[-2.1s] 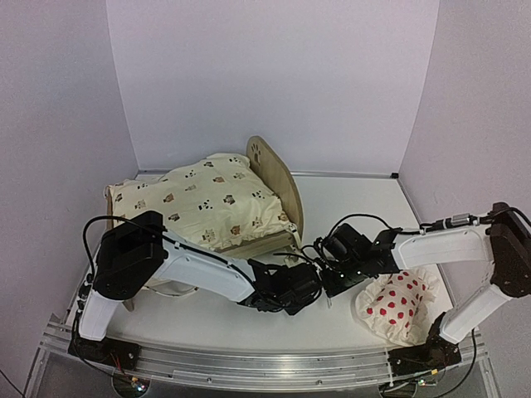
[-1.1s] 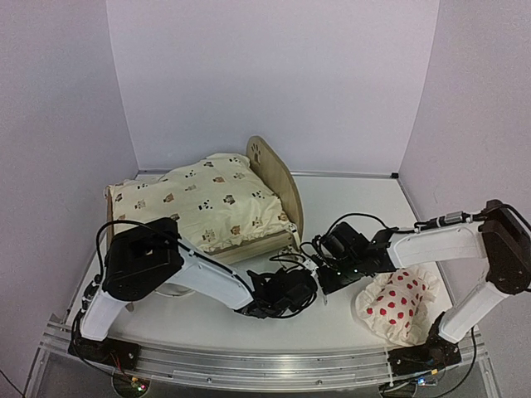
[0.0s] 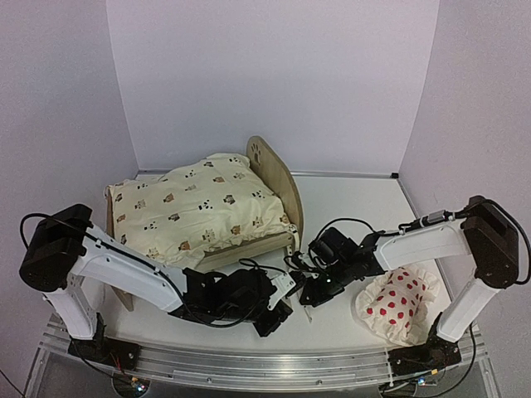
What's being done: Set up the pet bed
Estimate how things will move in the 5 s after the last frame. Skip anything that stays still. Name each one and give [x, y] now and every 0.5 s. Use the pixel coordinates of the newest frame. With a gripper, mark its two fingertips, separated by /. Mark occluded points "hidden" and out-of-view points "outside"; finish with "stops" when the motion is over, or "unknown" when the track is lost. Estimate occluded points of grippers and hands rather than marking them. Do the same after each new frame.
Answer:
robot's left gripper: [290, 312]/[290, 312] [283, 295]/[283, 295] [286, 288]/[286, 288] [285, 285]/[285, 285] [289, 254]/[289, 254] [294, 248]/[294, 248] [297, 247]/[297, 247] [297, 247]/[299, 248] [275, 264]/[286, 273] [272, 276]/[279, 283] [272, 278]/[276, 282]
robot's right gripper: [302, 302]/[302, 302] [297, 285]/[308, 281] [295, 257]/[308, 253] [296, 248]/[298, 248] [298, 246]/[298, 246] [302, 248]/[302, 248] [298, 253]/[305, 250] [330, 243]/[340, 242] [322, 249]/[333, 248] stops

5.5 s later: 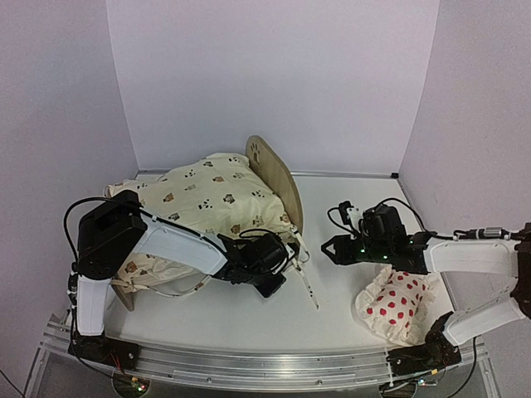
short cream tie string: [300, 259] [302, 259] [302, 259] [296, 250] [294, 250] [295, 250] [299, 250] [300, 249] [304, 245] stops
robot's left gripper: [274, 279]/[274, 279] [278, 275]/[278, 275] [283, 265]/[283, 265] [287, 254]/[287, 254] [287, 254]/[287, 254] [289, 252]/[289, 252] [296, 245]/[296, 245] [284, 247]/[298, 258] [285, 268]/[303, 283] [291, 266]/[311, 277] [297, 277]/[304, 281]
robot's right gripper: [322, 248]/[333, 247] [325, 246]/[336, 245] [306, 252]/[313, 251] [294, 256]/[301, 253] [291, 256]/[298, 252] [291, 257]/[296, 253] [292, 256]/[292, 256] [297, 257]/[297, 257] [300, 252]/[300, 252] [299, 244]/[299, 244] [299, 242]/[299, 242]

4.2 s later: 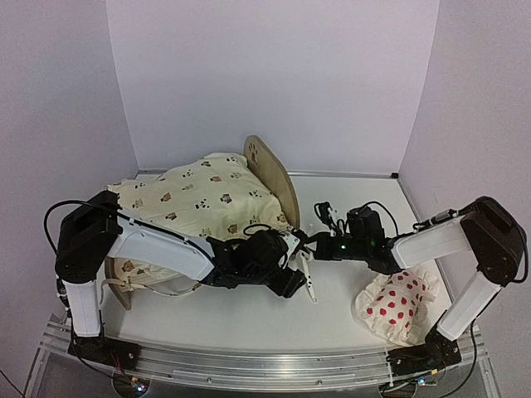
long cream tie string: [306, 267] [303, 266] [300, 266] [291, 266] [276, 267] [273, 266] [271, 265] stops
short cream tie string: [305, 244] [306, 242] [307, 242] [307, 233] [306, 215] [306, 201] [305, 205] [305, 220] [305, 235] stops
robot's left gripper: [285, 268]/[304, 281] [292, 271]/[309, 280] [303, 278]/[303, 278] [284, 284]/[284, 284] [268, 287]/[268, 287] [263, 288]/[263, 288] [259, 285]/[259, 285] [233, 281]/[254, 292] [210, 249]/[243, 264] [188, 248]/[220, 264] [185, 246]/[217, 263]
robot's right gripper: [300, 245]/[300, 245] [299, 243]/[299, 243] [299, 242]/[299, 242] [299, 236]/[299, 236] [311, 207]/[311, 207] [315, 180]/[315, 180] [310, 176]/[310, 176] [336, 183]/[363, 188] [368, 241]/[400, 248] [403, 272]/[432, 289] [404, 290]/[408, 292]

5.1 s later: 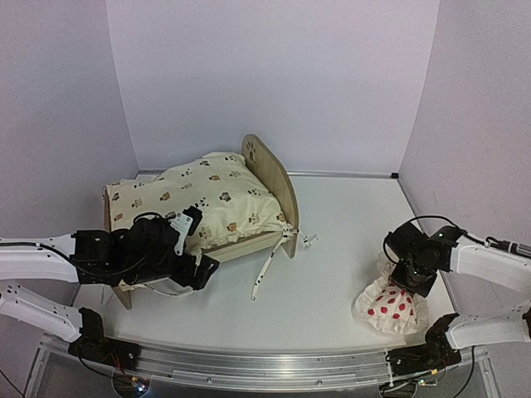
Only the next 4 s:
white ruffled pillow with red dots: [394, 298] [351, 227] [283, 173] [243, 165] [235, 168] stops
robot's left gripper: [186, 249]/[217, 265] [215, 251]/[240, 269] [199, 235]/[226, 252] [184, 233]/[214, 248] [186, 239]/[216, 252] [186, 239]/[216, 252] [184, 224]/[216, 238] [185, 196]/[220, 210] [124, 169]/[161, 164]
robot's right gripper: [405, 285]/[405, 285] [366, 224]/[367, 224] [272, 144]/[272, 144] [238, 156]/[238, 156] [240, 157]/[241, 157] [224, 154]/[249, 148] [241, 140]/[270, 137] [308, 227]/[336, 221] [355, 228]/[386, 227]

